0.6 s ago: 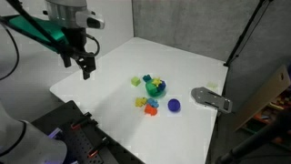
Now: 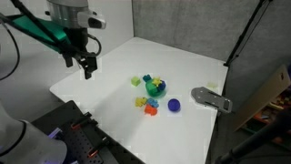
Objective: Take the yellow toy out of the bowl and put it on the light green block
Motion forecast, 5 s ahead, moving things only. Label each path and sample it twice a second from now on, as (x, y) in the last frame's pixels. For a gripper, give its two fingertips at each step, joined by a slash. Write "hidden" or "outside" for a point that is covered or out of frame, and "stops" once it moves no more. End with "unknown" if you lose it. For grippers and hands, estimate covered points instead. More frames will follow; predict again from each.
yellow star toy: (157, 82) (157, 82) (157, 82) (157, 82) (157, 82) (157, 82) (157, 82) (157, 82) (157, 82) (157, 77) (151, 72)
gripper: (87, 79)/(70, 68) (104, 74)/(88, 64) (124, 71)/(111, 63) (138, 72)/(127, 65) (150, 77)/(141, 71) (157, 81)/(148, 75) (159, 82)/(152, 78) (160, 83)/(153, 79) (159, 83)/(155, 81) (159, 79)/(156, 78) (154, 69)/(150, 67)

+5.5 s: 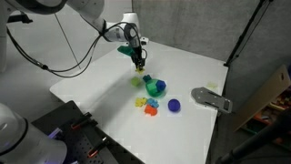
yellow star toy: (140, 70) (134, 74) (133, 75) stops
gripper: (141, 71)/(138, 69) (135, 75)/(132, 73) (133, 78)/(130, 75) (134, 75)/(131, 73) (135, 76)/(132, 73) (135, 77)/(132, 74) (135, 77)/(132, 74) (140, 76)/(134, 70) (144, 72)/(137, 66) (145, 70)/(136, 66) (141, 70)/(132, 65)

